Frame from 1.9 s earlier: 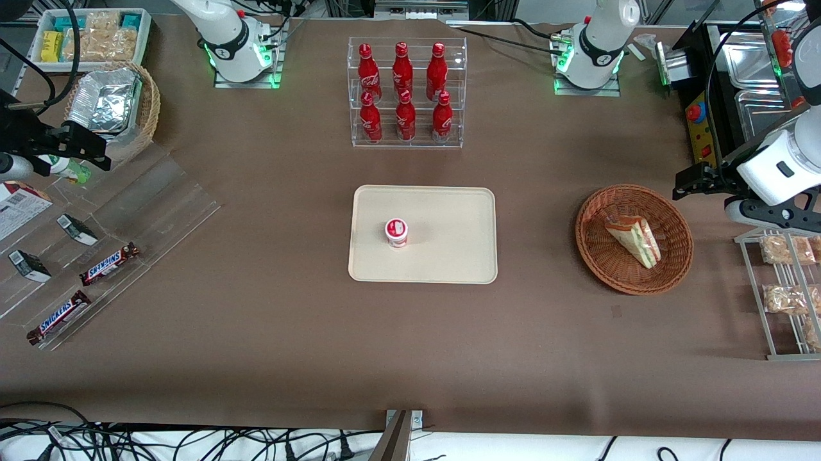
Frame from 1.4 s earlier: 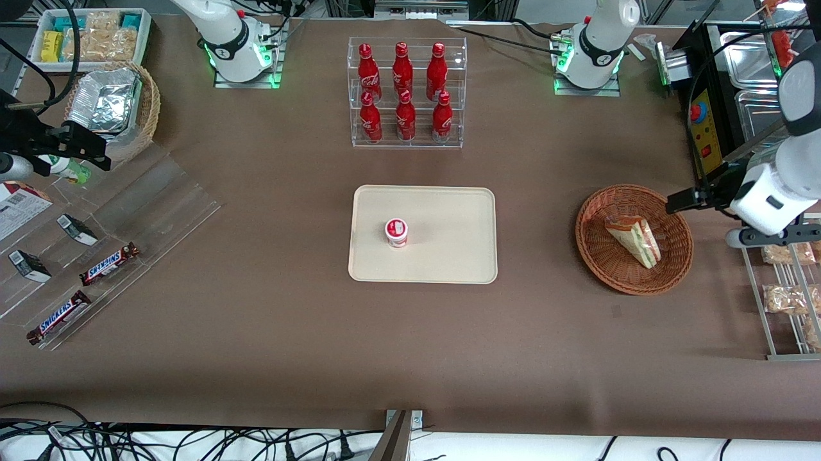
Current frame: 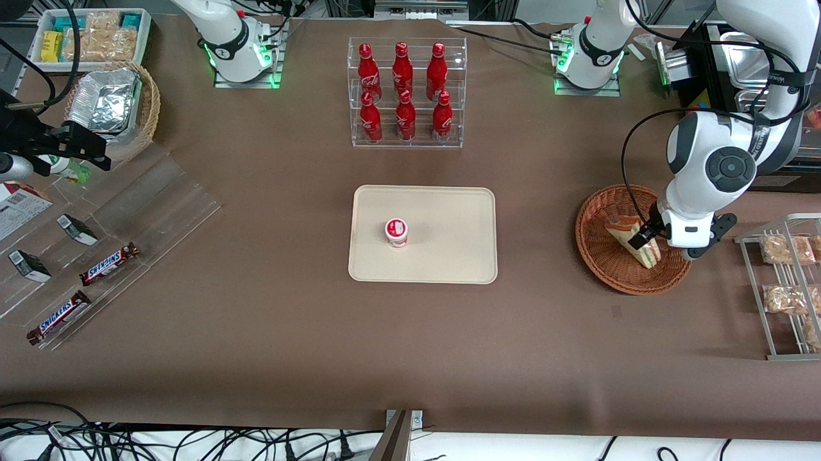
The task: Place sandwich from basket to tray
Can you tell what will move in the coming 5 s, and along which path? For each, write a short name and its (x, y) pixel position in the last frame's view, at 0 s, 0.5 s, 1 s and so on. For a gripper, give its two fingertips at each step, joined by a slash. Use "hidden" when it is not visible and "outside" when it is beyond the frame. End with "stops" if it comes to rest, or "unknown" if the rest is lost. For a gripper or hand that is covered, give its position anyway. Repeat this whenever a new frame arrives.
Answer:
wrapped triangular sandwich: (636, 239) (636, 239) (636, 239) (636, 239) (636, 239) (644, 239) (621, 224) (569, 210) (504, 214) (473, 233) (459, 240)
gripper: (636, 242)/(661, 218) (625, 240)/(648, 215) (621, 237)/(644, 213) (623, 238)/(643, 217) (629, 234)/(639, 224) (635, 233)/(644, 224) (632, 212)/(646, 204) (569, 189)/(584, 186) (498, 193)/(513, 191) (462, 215)/(475, 212) (449, 223)/(461, 220)

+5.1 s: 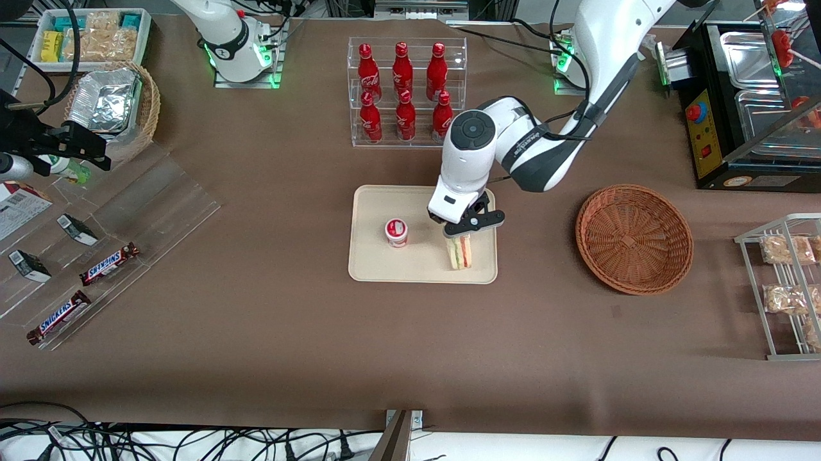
gripper: (449, 224)/(461, 221) (446, 228)/(458, 225) (443, 227)/(455, 224) (444, 225)/(456, 223) (439, 225)/(460, 220) (430, 227)/(464, 218) (442, 222)/(479, 211) (528, 209)/(574, 201) (629, 216)/(679, 218) (678, 219)/(726, 224) (681, 221)/(728, 225)

